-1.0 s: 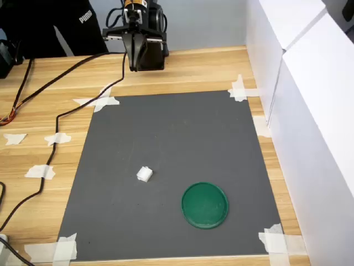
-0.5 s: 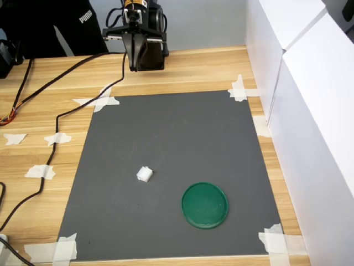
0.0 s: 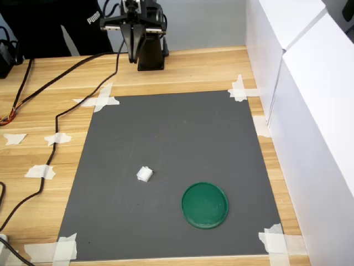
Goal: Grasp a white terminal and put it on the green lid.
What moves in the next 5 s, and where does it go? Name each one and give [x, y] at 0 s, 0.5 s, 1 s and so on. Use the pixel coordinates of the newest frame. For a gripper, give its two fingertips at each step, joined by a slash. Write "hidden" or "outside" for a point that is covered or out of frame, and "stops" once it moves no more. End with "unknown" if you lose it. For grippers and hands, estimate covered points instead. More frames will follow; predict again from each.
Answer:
gripper: [134, 62]/[134, 62] [118, 43]/[118, 43] [116, 78]/[116, 78] [115, 102]/[115, 102] [126, 105]/[97, 117] [137, 117]/[98, 135] [152, 137]/[116, 155] [160, 153]/[129, 174] [156, 157]/[128, 175] [157, 164]/[128, 183] [153, 165]/[136, 176]

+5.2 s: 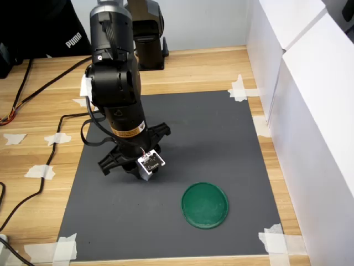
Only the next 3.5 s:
white terminal block: [145, 173] [143, 156] [190, 155] [196, 187] [200, 192] [200, 195] [199, 197] [199, 199]
gripper: [151, 165]/[138, 175] [150, 149]/[135, 158] [192, 148]/[176, 159] [198, 177]/[184, 189] [202, 182]/[189, 194] [207, 180]/[185, 202] [193, 133]/[180, 141] [158, 52]/[158, 52]

